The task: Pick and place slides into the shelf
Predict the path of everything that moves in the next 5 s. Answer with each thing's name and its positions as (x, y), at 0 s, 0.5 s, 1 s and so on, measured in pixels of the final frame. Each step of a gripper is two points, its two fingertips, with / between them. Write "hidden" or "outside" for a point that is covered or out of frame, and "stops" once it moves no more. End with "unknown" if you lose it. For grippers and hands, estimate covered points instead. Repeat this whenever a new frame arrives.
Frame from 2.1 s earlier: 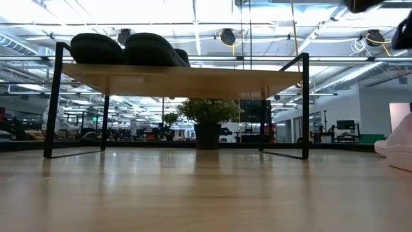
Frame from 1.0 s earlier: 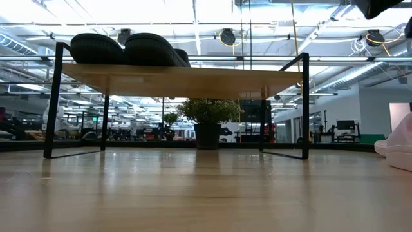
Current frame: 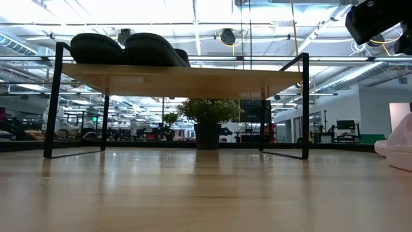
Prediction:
pink slide sandal: (404, 145) (404, 145) (400, 145) (397, 125) (393, 128) (399, 121) (402, 111) (388, 45) (355, 1) (233, 6) (232, 20)

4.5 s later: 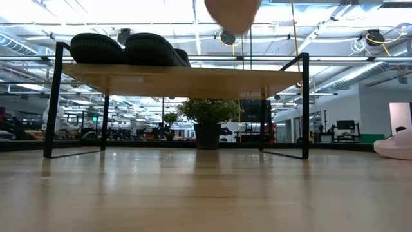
pink slide sandal: (233, 6) (232, 20) (232, 34) (231, 47) (227, 49) (224, 49) (224, 51) stops
right black gripper: outside outside outside (225, 43)/(226, 49) (222, 46)/(223, 52) (220, 47)/(220, 53) (220, 47)/(221, 53) (220, 47)/(220, 54) (220, 43)/(221, 55) (223, 32)/(222, 54) (226, 26)/(224, 50)

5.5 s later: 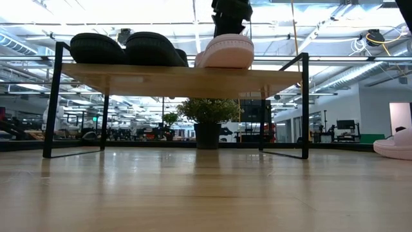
right black gripper: (228, 12)/(225, 41) (243, 0)/(241, 23) (362, 0)/(366, 13) outside outside outside outside outside outside (411, 124)/(411, 132) (410, 124)/(411, 132)

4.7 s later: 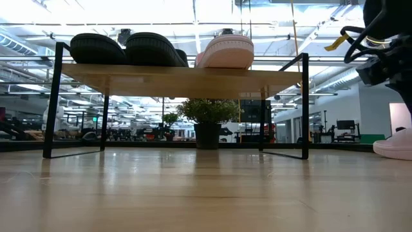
pink slide sandal: (400, 146) (401, 144) (394, 119) (388, 93) (374, 70) (351, 48) (327, 27) (267, 11) (266, 32) (271, 46) (269, 33)
right black gripper: (411, 124)/(411, 132) (409, 124)/(411, 132) (394, 100)/(398, 108) (379, 76)/(385, 84) (362, 53)/(369, 61) (342, 32)/(348, 39) (322, 11)/(327, 18) outside (258, 20)/(262, 27) (261, 35)/(264, 42) (260, 21)/(264, 28)

